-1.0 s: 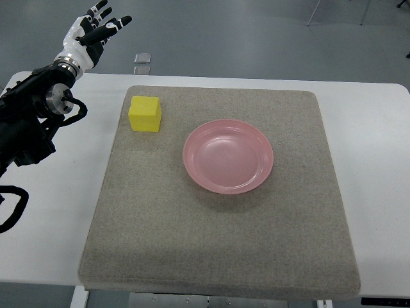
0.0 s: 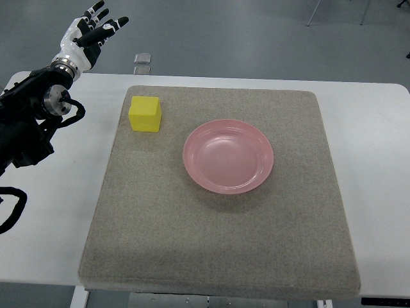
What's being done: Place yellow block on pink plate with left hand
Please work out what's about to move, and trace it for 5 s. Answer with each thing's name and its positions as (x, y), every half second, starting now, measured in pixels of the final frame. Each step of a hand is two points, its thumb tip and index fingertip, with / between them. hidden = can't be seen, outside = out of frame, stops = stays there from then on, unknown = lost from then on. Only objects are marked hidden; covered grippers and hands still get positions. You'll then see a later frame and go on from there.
left robot hand: (127, 19)/(102, 3) (126, 23)/(102, 6) (125, 19)/(101, 3) (124, 16)/(100, 1) (124, 12)/(99, 0) (127, 36)/(113, 10) (132, 73)/(135, 26) (124, 98)/(140, 53) (116, 120)/(143, 80) (123, 124)/(150, 85) (130, 128)/(157, 90)

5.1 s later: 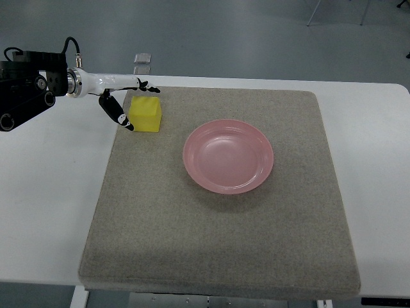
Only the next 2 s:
yellow block: (145, 114) (145, 115) (143, 114) (156, 106) (194, 118)
left robot hand: (133, 129)/(159, 92) (134, 126)/(157, 96) (136, 120)/(154, 97) (150, 111)/(168, 89) (186, 123)/(204, 104)

